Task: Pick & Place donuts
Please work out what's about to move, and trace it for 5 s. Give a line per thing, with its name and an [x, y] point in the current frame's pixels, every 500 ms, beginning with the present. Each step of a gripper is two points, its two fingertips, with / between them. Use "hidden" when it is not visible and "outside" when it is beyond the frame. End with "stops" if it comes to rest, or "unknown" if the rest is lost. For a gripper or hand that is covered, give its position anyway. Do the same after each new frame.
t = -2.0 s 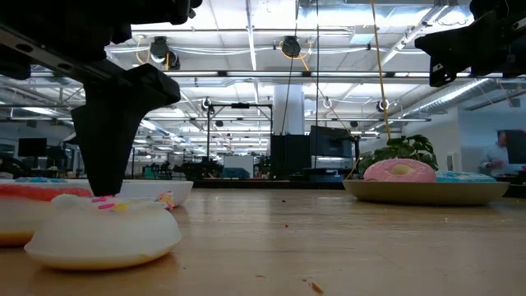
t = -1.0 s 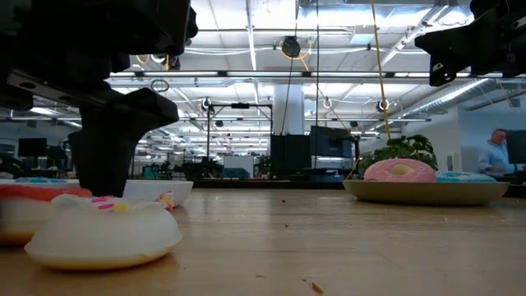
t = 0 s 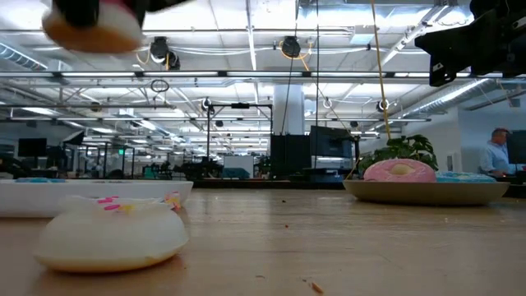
red frosted donut: [93, 24] [96, 9] [101, 82] [95, 148] [80, 181] [71, 188] stops
robot's left gripper: [124, 51]/[85, 30] [109, 22]/[85, 4] [125, 85]/[114, 77] [113, 167]/[100, 165] [88, 207]/[55, 217] [118, 162]/[75, 161] [186, 41]/[174, 12] [195, 77]/[191, 75] [245, 77]/[217, 49] [199, 185]/[47, 179] [180, 251]/outside

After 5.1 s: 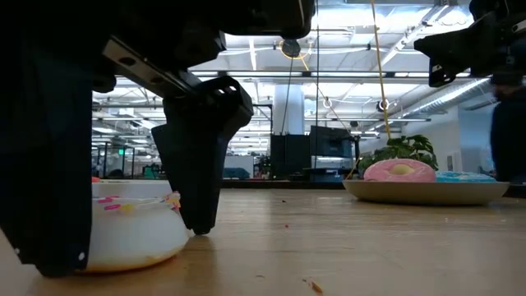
red frosted donut: [71, 188] hidden hidden [71, 188] [68, 188] [60, 189] [56, 189] stops
white donut with sprinkles: [111, 234] [92, 225] [114, 153] [161, 87] [155, 148] [144, 172] [137, 186] stops
robot's left gripper: [177, 251]/outside [136, 267]/outside [155, 143]/[131, 134] [182, 71]/[173, 63] [153, 190]/[145, 190] [144, 204]/[130, 205] [167, 156]/[139, 149] outside outside [105, 4]/[105, 4] [122, 50]/[122, 50]
robot's right gripper: [421, 49]/[421, 49] [421, 49]/[421, 49] [421, 49]/[421, 49] [421, 48]/[421, 48] [421, 49]/[421, 49] [421, 48]/[421, 48] [421, 48]/[421, 48] [421, 45]/[421, 45] [421, 43]/[421, 43] [412, 56]/[412, 56] [408, 51]/[408, 51]

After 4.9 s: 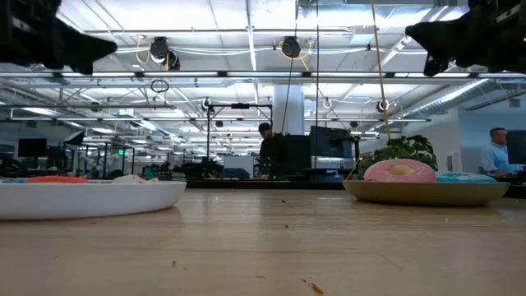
robot's left gripper: [118, 43]/[117, 43] [125, 67]/[125, 67] [129, 76]/[129, 76] [132, 71]/[129, 69] stops
robot's right gripper: [412, 43]/[412, 43] [408, 74]/[408, 74] stops

